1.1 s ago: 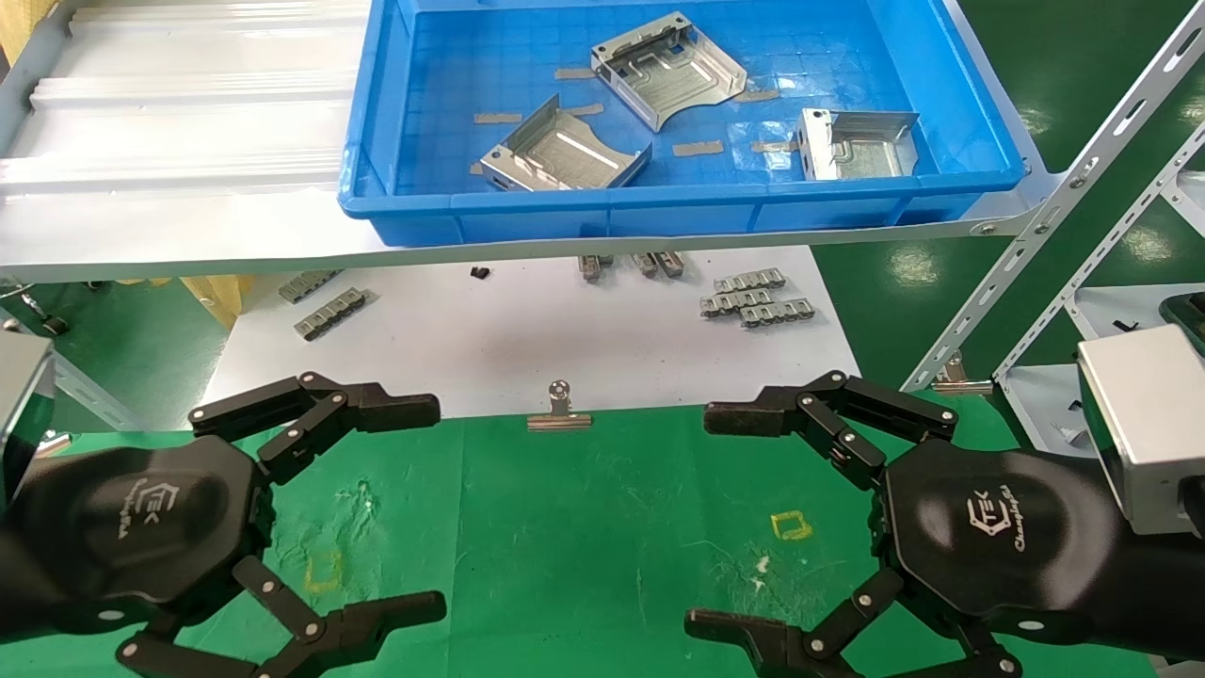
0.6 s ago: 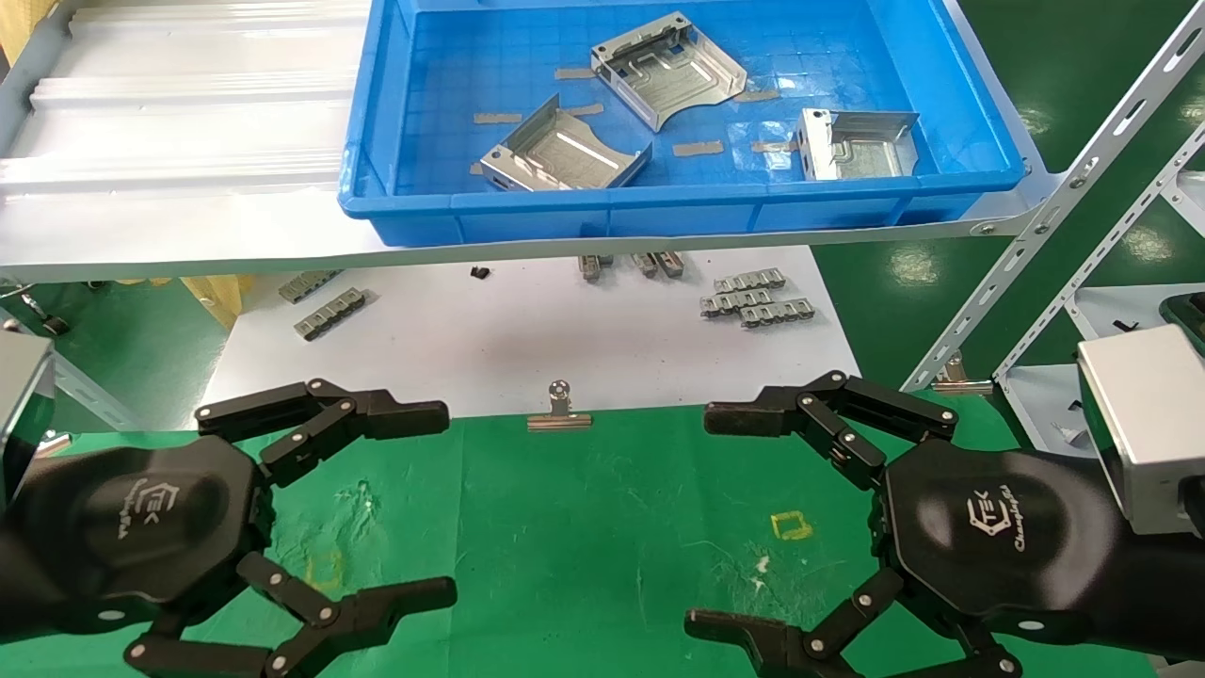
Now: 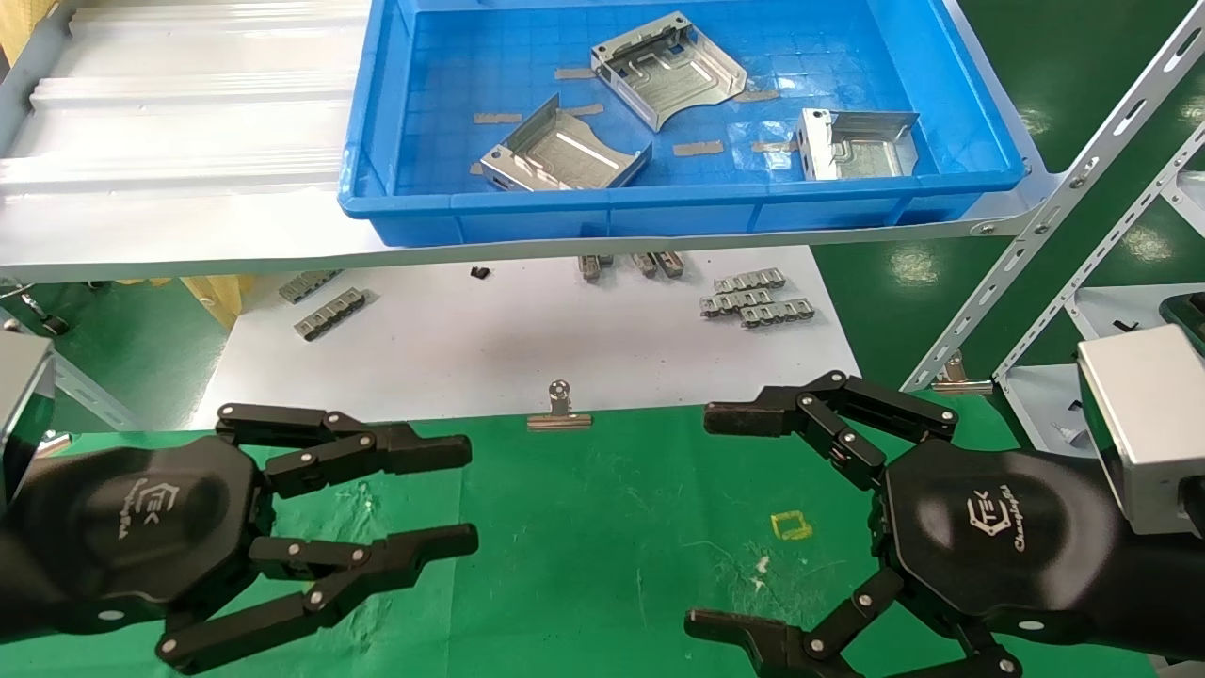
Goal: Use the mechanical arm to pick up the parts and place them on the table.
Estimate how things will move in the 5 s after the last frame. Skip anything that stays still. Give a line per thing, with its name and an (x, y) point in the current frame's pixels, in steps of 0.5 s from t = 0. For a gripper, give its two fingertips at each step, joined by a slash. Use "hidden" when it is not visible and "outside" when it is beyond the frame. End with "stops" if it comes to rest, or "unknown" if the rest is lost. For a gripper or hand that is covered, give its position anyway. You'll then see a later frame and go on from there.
grey sheet-metal bracket: (668, 70) (668, 70) (668, 70) (668, 70) (668, 70) (665, 45) (662, 21) (668, 70) (712, 409) (772, 570) (800, 531)
robot's left gripper: (467, 547)/(468, 452) (476, 511)/(476, 483) (477, 501)/(477, 492) (477, 501)/(477, 492) (477, 501)/(477, 492) (475, 514)/(475, 480) (465, 551)/(467, 449) (445, 589)/(450, 424) (438, 600)/(445, 417) stops
robot's right gripper: (709, 635)/(713, 465) (641, 269)/(686, 179) (603, 98)/(664, 49) (613, 117)/(671, 75) (608, 120)/(653, 89) (597, 119)/(617, 105) (606, 84)/(611, 80) (584, 75)/(586, 71) (708, 475)/(706, 468) (810, 668)/(808, 662) (810, 601)/(808, 597)

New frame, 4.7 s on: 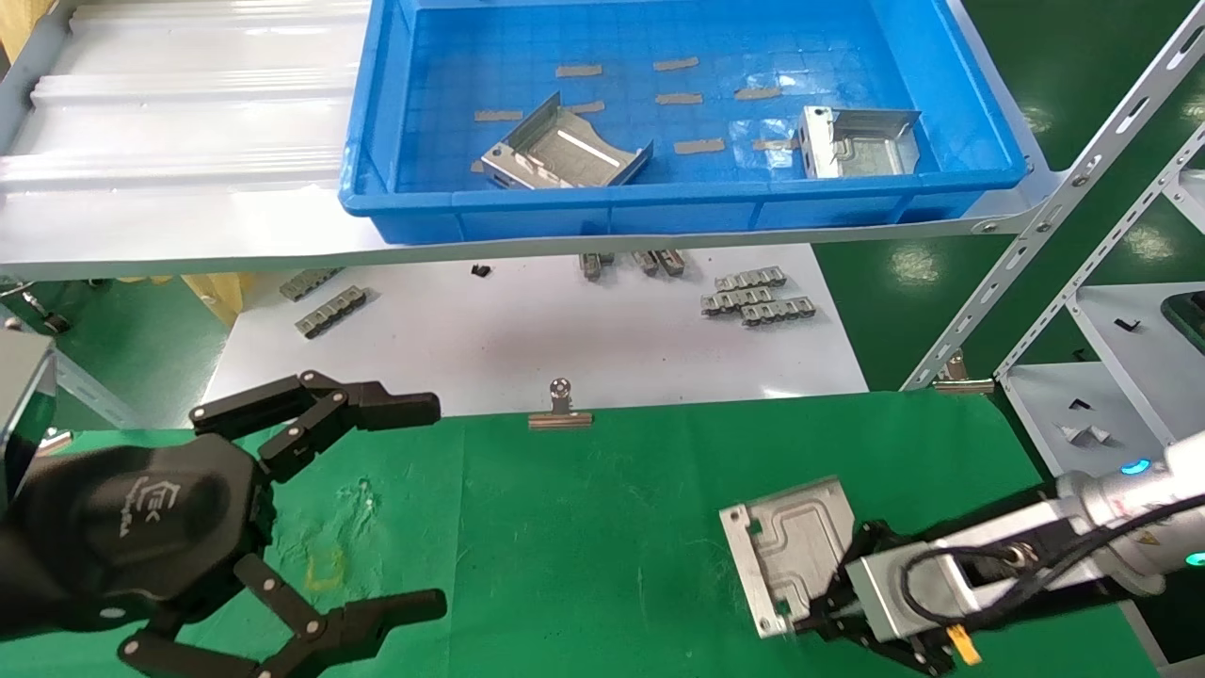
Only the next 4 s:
grey sheet-metal bracket: (795, 557) (804, 514) (798, 520) stops
robot's right gripper: (809, 633)/(807, 628) (812, 602)/(810, 597) (813, 599)/(810, 592) (808, 603)/(798, 572) (809, 635)/(786, 558) (759, 646)/(739, 540) (704, 644)/(696, 521) (684, 636)/(685, 498) (700, 643)/(703, 478)

